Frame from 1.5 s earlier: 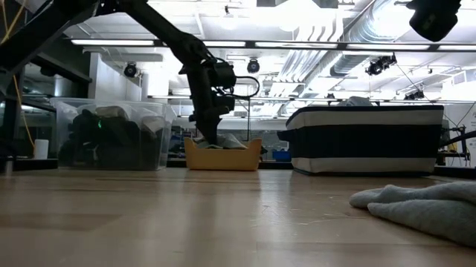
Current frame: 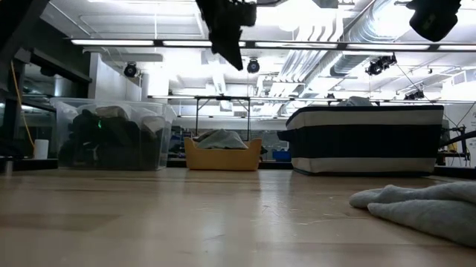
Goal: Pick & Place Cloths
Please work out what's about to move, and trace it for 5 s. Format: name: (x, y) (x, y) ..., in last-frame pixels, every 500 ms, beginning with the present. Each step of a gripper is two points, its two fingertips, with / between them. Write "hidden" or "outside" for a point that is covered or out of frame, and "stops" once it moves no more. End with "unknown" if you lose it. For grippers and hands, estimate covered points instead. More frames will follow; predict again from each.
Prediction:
robot's left gripper: (240, 70)/(240, 70) (212, 38)/(212, 38) outside outside outside outside outside outside outside outside outside
robot's right gripper: outside/(409, 8) outside/(409, 8) outside/(408, 7) outside outside outside outside outside outside outside outside

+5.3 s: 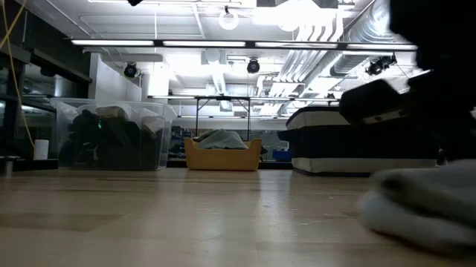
grey sock with tag: (435, 206) (302, 112) (250, 75) (239, 70) (237, 66) (238, 47) (244, 49) (234, 89) (224, 130) (223, 140) (225, 138)
robot's left gripper: outside outside (177, 11)/(175, 8) (215, 35)/(218, 30) (233, 58)/(239, 55) (234, 59)/(239, 55) (239, 52)/(239, 52) (220, 92)/(221, 92) (219, 129)/(219, 129) (216, 158)/(216, 158) (221, 141)/(229, 140)
robot's right gripper: (474, 216)/(465, 214) (297, 91)/(296, 92) (266, 63)/(266, 63) (247, 62)/(247, 62) (240, 54)/(240, 54) (244, 37)/(244, 37) (247, 39)/(248, 42) (269, 44)/(276, 58) (274, 50)/(282, 64) (275, 53)/(284, 65) (278, 55)/(286, 68)

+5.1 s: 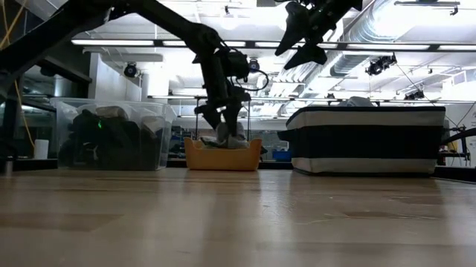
robot's left gripper: (221, 137)/(232, 136) (220, 116)/(235, 112) (226, 108)/(233, 105) (237, 114)/(237, 114) (218, 150)/(218, 150) (227, 139)/(227, 139) (231, 108)/(231, 108) (232, 49)/(232, 49) (191, 36)/(191, 36) (148, 21)/(148, 21) (142, 16)/(142, 16)
robot's right gripper: (278, 55)/(286, 68) (278, 55)/(287, 68) (279, 48)/(290, 63) (276, 46)/(287, 61) (275, 45)/(287, 61) (275, 45)/(287, 60) (277, 42)/(288, 59) (283, 2)/(292, 22) outside/(270, 25) (322, 19)/(321, 49) (359, 36)/(352, 65)

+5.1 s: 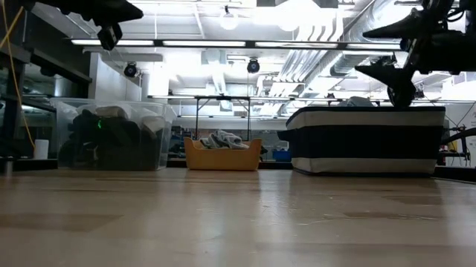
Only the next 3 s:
robot's left gripper: (142, 15)/(142, 15) (124, 22)/(124, 22) (117, 38)/(117, 38) (120, 50)/(120, 50) (111, 65)/(111, 65) (106, 57)/(106, 57) (107, 61)/(107, 61)
robot's right gripper: (361, 38)/(354, 67) (375, 54)/(367, 82) (370, 60)/(364, 86) (368, 64)/(363, 90) (367, 65)/(363, 91) (369, 66)/(363, 91) (372, 62)/(363, 85)

